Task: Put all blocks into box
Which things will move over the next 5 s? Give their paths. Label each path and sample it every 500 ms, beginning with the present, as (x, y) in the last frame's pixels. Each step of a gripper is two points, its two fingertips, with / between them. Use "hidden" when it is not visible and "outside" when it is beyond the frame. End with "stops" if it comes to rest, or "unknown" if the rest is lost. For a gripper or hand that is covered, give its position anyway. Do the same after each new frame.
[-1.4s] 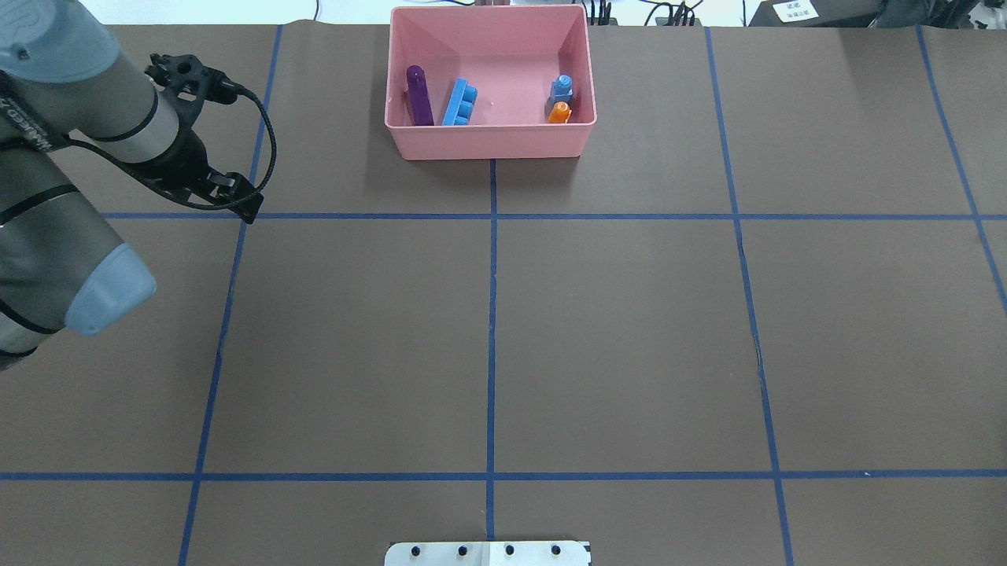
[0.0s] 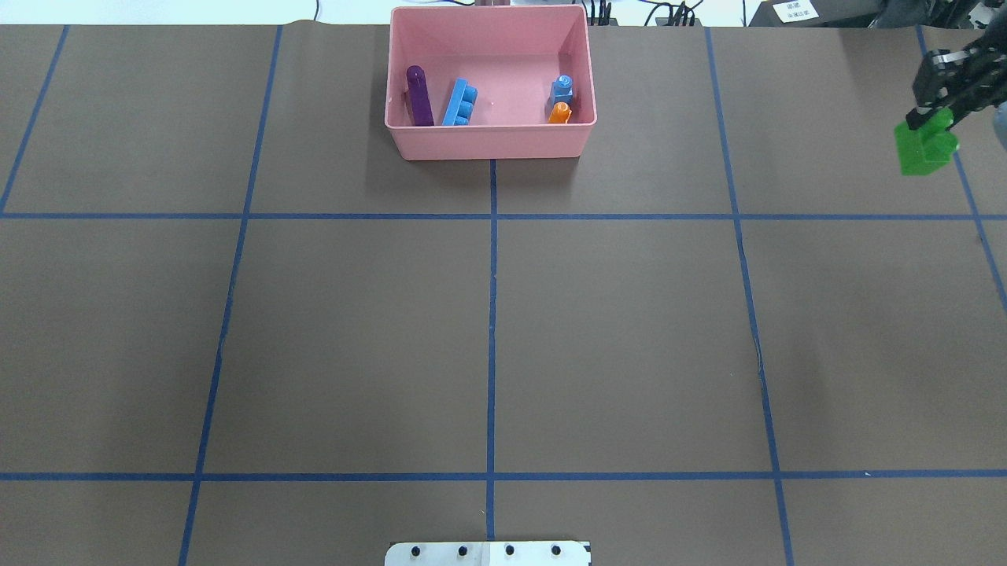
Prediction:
green block: (925, 146) (791, 109) (657, 72) (572, 63) (529, 77) (489, 92) (483, 104) stops
robot's right gripper: (912, 125)/(938, 125) (764, 83)/(791, 86) (629, 45)/(654, 49) (562, 23)/(584, 29) (511, 39)/(532, 45) (485, 50)/(516, 60) (472, 48)/(528, 65) (526, 29)/(589, 44) (674, 40)/(743, 45) (923, 126)/(992, 120) outside

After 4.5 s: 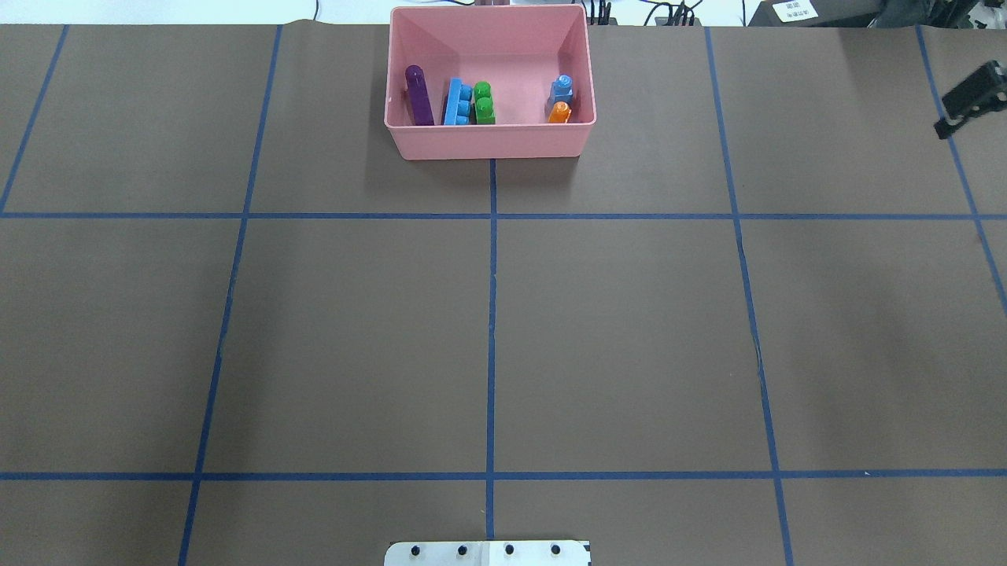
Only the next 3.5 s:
robot's right gripper: (934, 132)/(1002, 125) outside outside outside outside outside outside outside

